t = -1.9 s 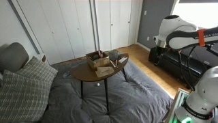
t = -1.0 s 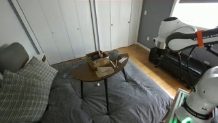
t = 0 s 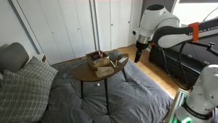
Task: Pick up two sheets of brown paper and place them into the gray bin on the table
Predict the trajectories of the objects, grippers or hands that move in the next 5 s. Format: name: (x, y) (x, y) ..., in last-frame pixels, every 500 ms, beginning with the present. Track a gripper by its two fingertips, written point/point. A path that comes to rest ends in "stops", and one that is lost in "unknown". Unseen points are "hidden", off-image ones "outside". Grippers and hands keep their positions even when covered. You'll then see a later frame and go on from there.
brown paper sheet: (105, 71) (105, 71) (105, 71) (105, 71) (105, 71) (105, 71) (105, 71) (105, 71) (105, 71) (105, 69) (105, 65)
gripper: (138, 53)/(136, 61) (126, 57)/(122, 63) (120, 58)/(116, 64) (120, 58)/(116, 64) (114, 59)/(110, 65) (109, 63)/(106, 68) (108, 66)/(104, 71) (107, 67)/(104, 72) (106, 70)/(104, 72) (105, 69)/(105, 69) (106, 62)/(106, 62)

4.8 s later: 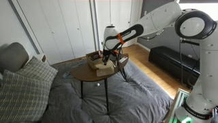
brown paper sheet: (104, 66) (106, 64) (105, 59) (108, 54) (111, 51) (114, 45) (115, 39) (115, 38) (115, 39) (115, 41) (113, 44)
gripper: (105, 65)/(105, 65) (106, 62)/(106, 62) (106, 54)/(106, 54) (108, 45)/(108, 45) (113, 38)/(112, 38) (116, 28)/(116, 28) (116, 21)/(116, 21) (116, 22)/(116, 22) (116, 22)/(116, 22) (115, 25)/(115, 25) (114, 31)/(114, 31)

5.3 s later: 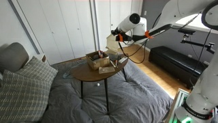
brown paper sheet: (112, 46) (112, 46) (113, 48) (113, 50) (113, 51) (113, 52) stops
gripper: (114, 35)/(114, 35) (114, 36)/(114, 36) (115, 41)/(115, 41) (115, 46)/(115, 46) (114, 50)/(114, 50) (114, 51)/(113, 51) (114, 51)/(113, 51) (114, 51)/(113, 51) (113, 53)/(113, 53) (114, 53)/(114, 53) (114, 49)/(114, 49)

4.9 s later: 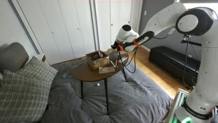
gripper: (114, 49)/(114, 49) (112, 50)/(112, 50) (112, 53)/(112, 53) (113, 54)/(113, 54) (114, 52)/(111, 53) (114, 51)/(111, 52) (114, 50)/(111, 51) (115, 50)/(111, 51) (117, 49)/(112, 51) (120, 46)/(114, 48) (125, 52)/(118, 54)

